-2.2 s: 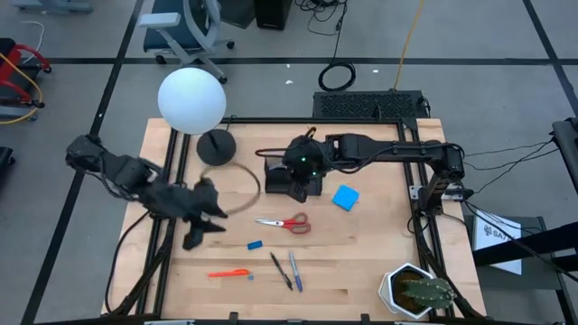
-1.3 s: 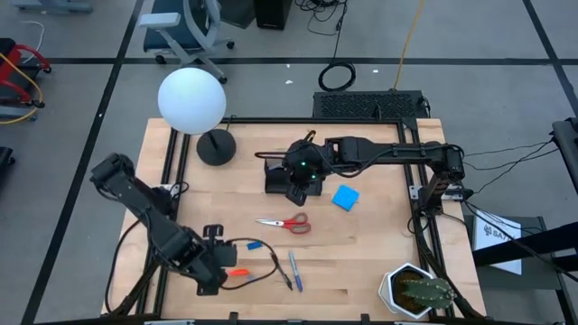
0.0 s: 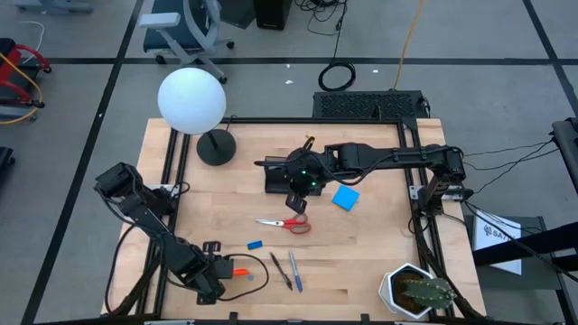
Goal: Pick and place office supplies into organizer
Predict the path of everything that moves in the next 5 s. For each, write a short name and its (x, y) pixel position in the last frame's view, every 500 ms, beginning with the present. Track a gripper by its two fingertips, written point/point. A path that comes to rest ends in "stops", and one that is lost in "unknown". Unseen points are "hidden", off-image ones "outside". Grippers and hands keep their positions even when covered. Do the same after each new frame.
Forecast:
orange pen: (229, 273) (229, 273) (229, 271) (229, 271) (228, 270) (228, 260) (244, 254) (283, 260) (287, 259) stops
robot's left gripper: (219, 271)/(218, 282) (222, 268)/(221, 279) (221, 268)/(221, 276) (221, 272)/(221, 273) (220, 272)/(220, 273) (220, 267)/(220, 268) (222, 243)/(222, 243) (221, 228)/(221, 228) (223, 234)/(223, 234) (228, 226)/(227, 227) (236, 207)/(236, 208)
robot's right gripper: (285, 189)/(285, 189) (285, 189)/(285, 189) (282, 188)/(282, 188) (282, 188)/(282, 188) (282, 187)/(282, 187) (277, 181)/(277, 181) (262, 161)/(262, 161) (262, 153)/(262, 153) (268, 165)/(269, 165) (280, 165)/(280, 165) (297, 178)/(297, 178)

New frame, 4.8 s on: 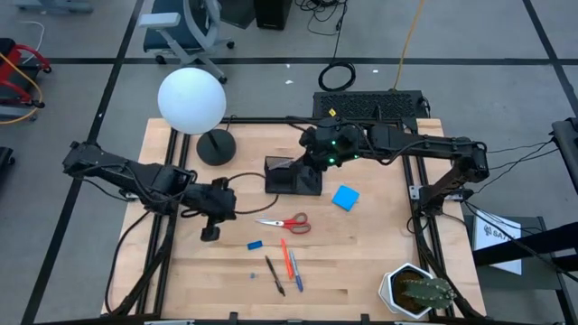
robot's left gripper: (235, 216)/(235, 218) (233, 183)/(233, 184) (227, 164)/(227, 165) stops
robot's right gripper: (290, 167)/(290, 167) (302, 185)/(302, 185) (303, 207)/(303, 207) (290, 210)/(290, 209) (290, 209)/(290, 209) (289, 219)/(289, 219) (285, 232)/(285, 232) (279, 238)/(278, 238) (281, 246)/(275, 243) (279, 250)/(279, 244) (270, 235)/(276, 233)

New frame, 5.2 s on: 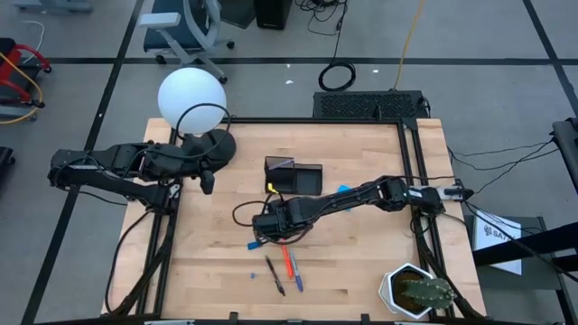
orange pen: (287, 258) (287, 258) (287, 258) (287, 258) (288, 258) (290, 258) (293, 256) (297, 255) (297, 254) (297, 250) (296, 245)
blue and grey pen: (295, 272) (295, 272) (295, 272) (295, 272) (302, 269) (312, 266) stops
robot's right gripper: (276, 235)/(282, 233) (281, 242)/(286, 241) (281, 250)/(285, 248) (289, 250)/(293, 249) (287, 247)/(287, 247) (285, 246)/(288, 245) (294, 243)/(295, 242) (299, 242)/(301, 241) (300, 242)/(301, 242) (295, 240)/(296, 239) (292, 238)/(293, 238)

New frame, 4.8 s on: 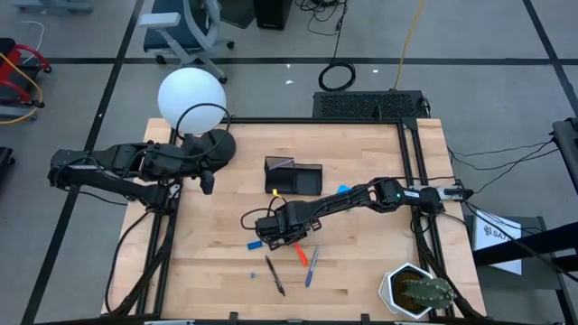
orange pen: (297, 246) (294, 243) (285, 229) (278, 209) (273, 185) (269, 161) (264, 157) (260, 154) (256, 149) stops
robot's left gripper: (227, 161)/(228, 162) (227, 161)/(228, 162) (227, 161)/(228, 162) (227, 161)/(228, 162) (232, 157)/(233, 158) (235, 159)/(235, 159) (250, 167)/(250, 168) (254, 170)/(254, 175) (253, 164)/(254, 174) (260, 155)/(261, 164) (271, 159)/(271, 165)
robot's right gripper: (294, 237)/(295, 237) (288, 235)/(289, 234) (279, 221)/(280, 221) (267, 200)/(268, 200) (265, 176)/(266, 175) (264, 147)/(265, 146) (257, 149)/(258, 148) (255, 142)/(255, 141) (252, 135)/(252, 134) stops

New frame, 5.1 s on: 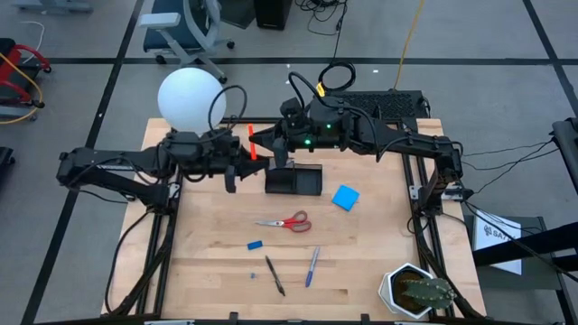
orange pen: (253, 150) (247, 145) (232, 143) (235, 150) (253, 166) (254, 167) (256, 168) (259, 171) (260, 172) (261, 169) (264, 162)
robot's left gripper: (269, 160)/(269, 162) (264, 158)/(264, 160) (245, 154)/(244, 155) (249, 165)/(248, 164) (263, 183)/(262, 181) (264, 185)/(263, 183) (266, 187)/(265, 186) (271, 190)/(270, 189) (271, 188)/(270, 185) (273, 179)/(267, 174) (253, 153)/(249, 151)
robot's right gripper: (251, 137)/(251, 136) (251, 137)/(253, 135) (264, 133)/(265, 128) (268, 135)/(269, 129) (264, 152)/(263, 148) (259, 163)/(258, 159) (259, 162)/(258, 158) (256, 163)/(255, 159) (256, 161)/(256, 160) (256, 161)/(256, 159) (259, 156)/(260, 155)

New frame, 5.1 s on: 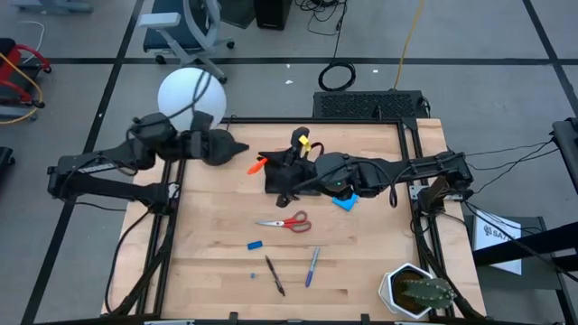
orange pen: (265, 161) (265, 152) (263, 148) (265, 140) (267, 136) (272, 141) (279, 144) (277, 149) (276, 154) (276, 165) (276, 166)
robot's left gripper: (248, 147)/(244, 146) (238, 132)/(233, 133) (237, 130)/(233, 133) (238, 134)/(236, 138) stops
robot's right gripper: (259, 155)/(260, 154) (261, 143)/(261, 141) (256, 149)/(257, 147) (257, 139)/(258, 137) (259, 135)/(259, 134) (265, 143)/(266, 142) (275, 145)/(275, 144) (270, 152)/(271, 152) (270, 155)/(271, 154) (270, 158)/(273, 153) (270, 152)/(273, 147)

